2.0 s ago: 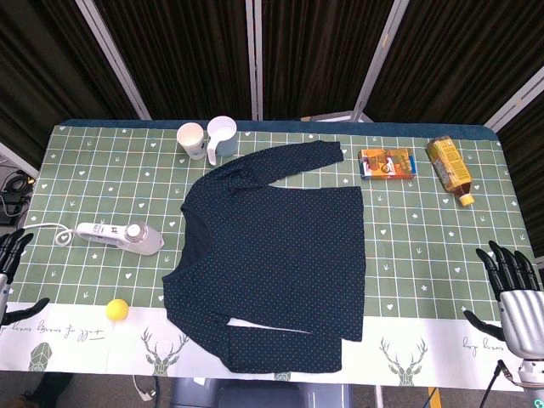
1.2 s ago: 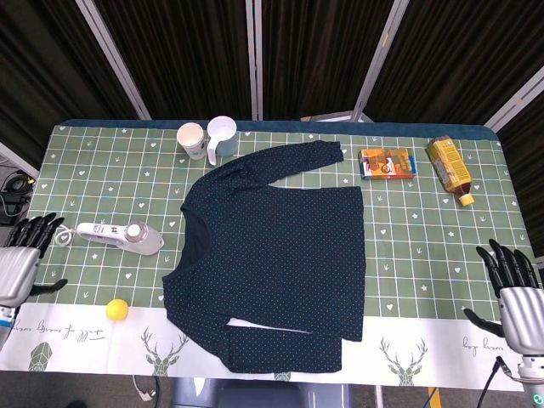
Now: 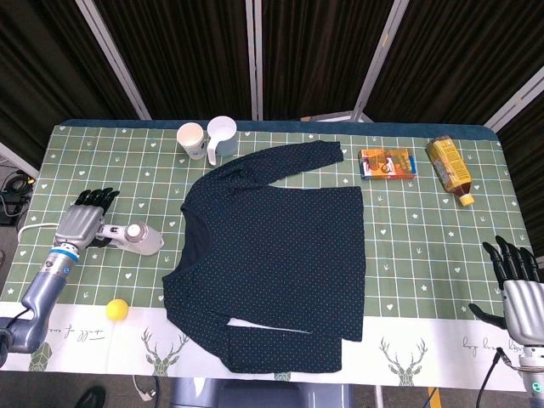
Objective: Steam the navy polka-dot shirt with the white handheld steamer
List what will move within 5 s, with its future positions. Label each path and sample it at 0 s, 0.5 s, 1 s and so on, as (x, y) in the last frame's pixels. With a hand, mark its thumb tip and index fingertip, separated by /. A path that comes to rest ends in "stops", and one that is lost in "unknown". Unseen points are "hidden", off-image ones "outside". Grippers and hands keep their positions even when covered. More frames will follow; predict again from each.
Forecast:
white handheld steamer: (123, 237) (126, 233) (130, 232) (145, 227) (176, 225) (213, 234) (231, 244) (237, 252) (247, 268) (254, 281) (245, 273)
left robot hand: (110, 240)/(119, 192) (114, 235)/(122, 212) (118, 237)/(124, 219) (132, 231)/(137, 213) (162, 228)/(169, 210) (199, 236)/(209, 218) (217, 245)/(229, 228) (224, 253)/(236, 235) (234, 266)/(248, 250) (241, 279)/(256, 262) (231, 271)/(246, 254)
right robot hand: (469, 305)/(483, 243) (470, 303)/(484, 241) (468, 304)/(482, 242) (468, 304)/(481, 242) (470, 302)/(485, 241) (475, 301)/(492, 239) (478, 300)/(497, 237) stops

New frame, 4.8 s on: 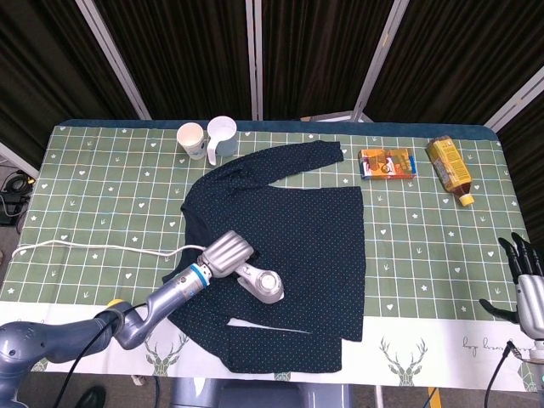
white handheld steamer: (252, 279) (235, 265) (222, 255) (221, 256) (235, 267) (249, 278) (247, 277) (239, 271) (226, 264) (214, 259) (205, 245)
left robot hand: (238, 276)/(253, 259) (221, 264)/(236, 246) (207, 255)/(221, 237) (207, 256)/(220, 237) (221, 266)/(236, 248) (235, 276)/(251, 260) (233, 274)/(248, 258) (225, 269)/(239, 252) (212, 263)/(226, 245) (199, 259)/(212, 241) (190, 245)/(203, 226)

